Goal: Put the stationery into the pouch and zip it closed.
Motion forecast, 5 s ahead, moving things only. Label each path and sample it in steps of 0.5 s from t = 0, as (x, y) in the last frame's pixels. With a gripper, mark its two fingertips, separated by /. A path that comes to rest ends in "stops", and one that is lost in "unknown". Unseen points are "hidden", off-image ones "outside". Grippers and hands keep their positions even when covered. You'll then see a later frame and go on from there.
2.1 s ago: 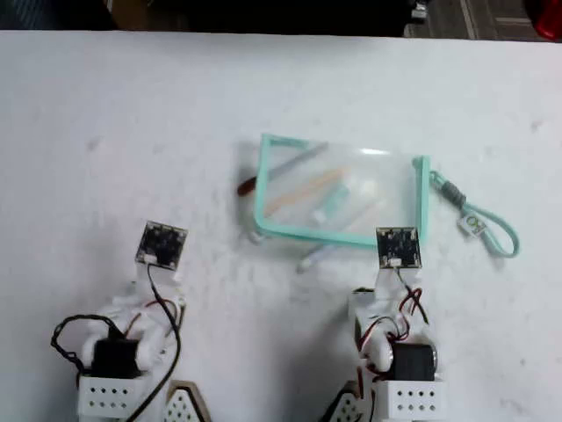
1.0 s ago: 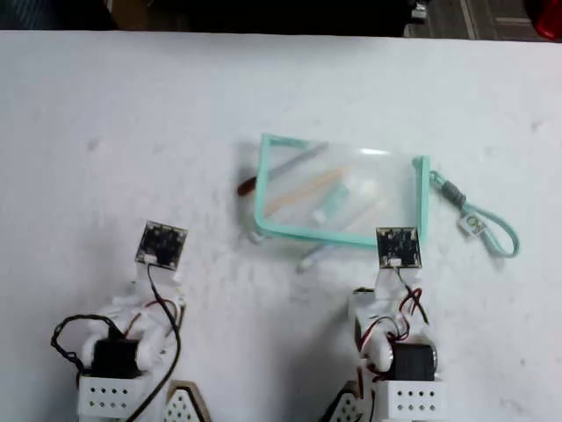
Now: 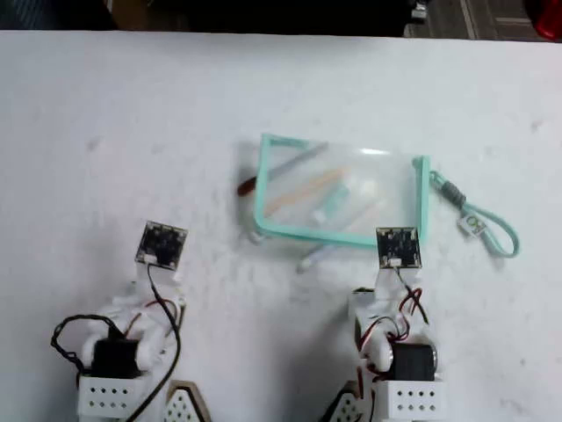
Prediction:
left gripper: (156, 283)/(163, 285) (156, 283)/(163, 285) (156, 283)/(163, 285) (156, 283)/(163, 285) (156, 283)/(163, 285) (156, 283)/(163, 285) (156, 283)/(163, 285) (156, 283)/(163, 285) (156, 283)/(163, 285) (156, 283)/(163, 285) (144, 259)/(151, 260)
right gripper: (370, 288)/(377, 288) (370, 288)/(377, 288) (370, 288)/(377, 288) (370, 288)/(377, 288) (369, 288)/(376, 288) (369, 288)/(376, 288) (362, 273)/(369, 273) (352, 254)/(359, 254) (349, 230)/(355, 230) (345, 206)/(351, 206) (379, 207)/(385, 208)

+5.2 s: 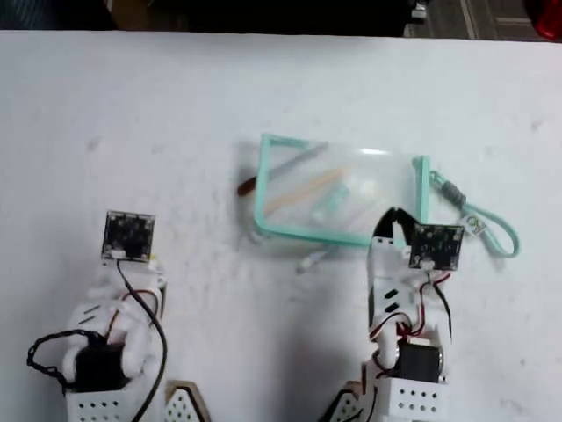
left gripper: (140, 250)/(147, 251) (140, 206)/(145, 208) (195, 176)/(201, 178) (215, 177)/(221, 180) (229, 181)/(235, 185) (221, 192)/(227, 195) (217, 192)/(223, 196) (215, 193)/(221, 196) (216, 193)/(222, 197) (224, 193)/(230, 196) (226, 193)/(232, 196)
right gripper: (393, 207)/(399, 208) (399, 208)/(405, 209) (392, 210)/(398, 211) (388, 210)/(395, 211) (385, 211)/(392, 212) (386, 212)/(392, 213) (393, 204)/(400, 204) (412, 191)/(423, 189) (434, 185)/(457, 177) (435, 190)/(457, 178) (439, 188)/(450, 181)

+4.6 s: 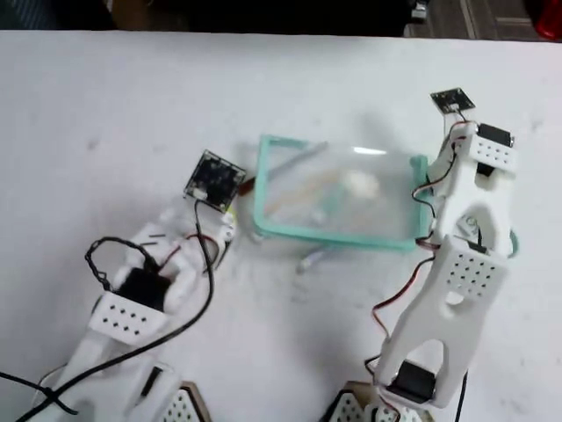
clear pouch with teal trim: (341, 193) (341, 195) (341, 194) (325, 183) (323, 171) (335, 161) (348, 151) (319, 167) (293, 186) (288, 197) (285, 203)
left gripper: (226, 193)/(232, 196) (226, 193)/(232, 196) (226, 193)/(232, 196) (226, 193)/(232, 196) (226, 193)/(232, 196) (226, 193)/(232, 196) (226, 193)/(232, 196) (226, 193)/(232, 196) (224, 191)/(231, 195) (220, 192)/(230, 198) (216, 201)/(232, 211)
right gripper: (436, 190)/(457, 178) (440, 188)/(449, 182) (438, 166)/(446, 161) (415, 129)/(423, 124) (398, 104)/(406, 99) (395, 93)/(404, 88) (392, 83)/(403, 78) (362, 102)/(372, 97) (331, 130)/(342, 123) (317, 144)/(328, 137) (311, 139)/(322, 132)

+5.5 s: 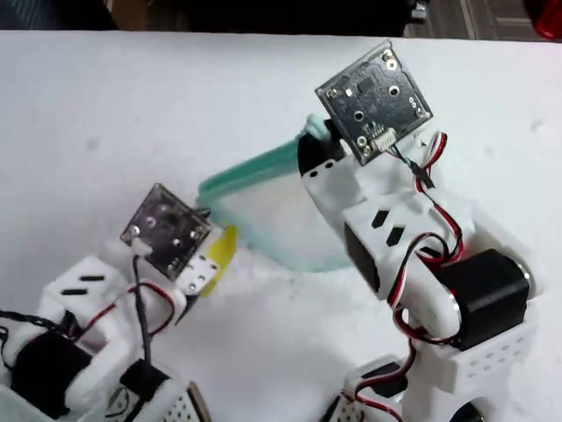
clear pouch with teal trim: (283, 208) (277, 231) (271, 254) (256, 265) (259, 248) (255, 218) (250, 191) (249, 180) (260, 215) (274, 253) (278, 249)
left gripper: (212, 210)/(234, 225) (213, 184)/(240, 211) (215, 158)/(246, 197) (191, 148)/(219, 171) (147, 198)/(191, 207) (219, 190)/(263, 216) (188, 156)/(236, 168) (181, 137)/(229, 144) (176, 147)/(225, 154) (160, 183)/(218, 196) (201, 216)/(262, 243)
right gripper: (306, 134)/(316, 127) (277, 157)/(287, 151) (248, 181)/(257, 174) (211, 176)/(220, 169) (215, 133)/(224, 127) (215, 141)/(224, 134) (219, 126)/(228, 120) (221, 148)/(229, 142) (216, 193)/(225, 186) (216, 182)/(224, 175) (223, 168)/(232, 162)

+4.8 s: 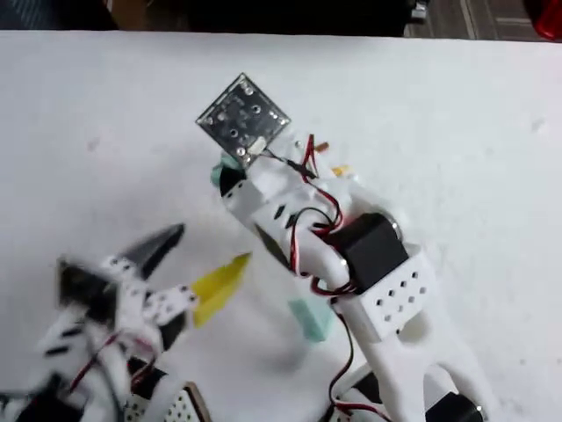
clear pouch with teal trim: (278, 249) (278, 249) (272, 227) (267, 206) (263, 207) (261, 218) (259, 224) (256, 229) (265, 233) (267, 237) (261, 235)
left gripper: (184, 224)/(251, 252) (227, 203)/(278, 229) (215, 204)/(264, 230) (203, 205)/(251, 231) (196, 207)/(245, 231) (189, 202)/(242, 226) (201, 211)/(249, 239) (213, 222)/(254, 252) (224, 229)/(254, 254) (228, 235)/(260, 251) (225, 235)/(258, 245)
right gripper: (223, 168)/(232, 162) (223, 168)/(232, 162) (231, 173)/(243, 165) (240, 178)/(253, 167) (243, 193)/(261, 179) (242, 193)/(261, 180) (235, 212)/(252, 199) (229, 231)/(244, 218) (232, 226)/(245, 215) (250, 203)/(260, 195) (276, 163)/(286, 157)

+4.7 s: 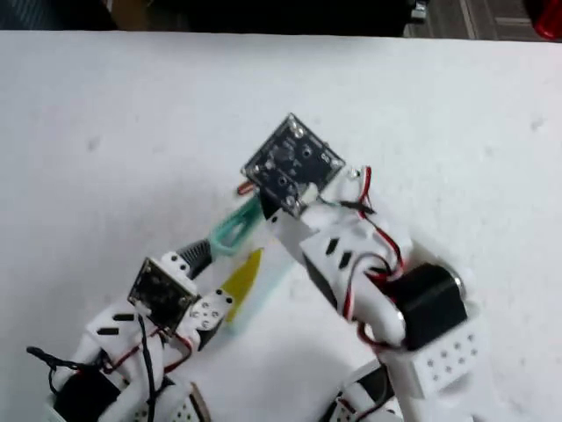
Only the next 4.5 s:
clear pouch with teal trim: (265, 239) (258, 233) (260, 230) (236, 221) (221, 215) (220, 214) (220, 214) (220, 214) (220, 214) (224, 219)
pale lavender pen: hidden (331, 224) (331, 224) (331, 224) (331, 224) (331, 224) (333, 228) (344, 245) (347, 245) (370, 192)
left gripper: (227, 236)/(263, 248) (225, 235)/(255, 244) (227, 236)/(256, 245) (198, 226)/(227, 230) (181, 220)/(209, 220) (180, 218)/(208, 217) (180, 217)/(208, 216) (180, 217)/(209, 216) (180, 217)/(209, 216) (183, 218)/(223, 222)
right gripper: (261, 189)/(270, 182) (286, 145)/(296, 141) (302, 137)/(313, 132) (339, 150)/(357, 144) (371, 174)/(392, 170) (374, 202)/(396, 204) (355, 217)/(378, 223) (358, 217)/(374, 224) (359, 212)/(373, 219) (380, 164)/(392, 170)

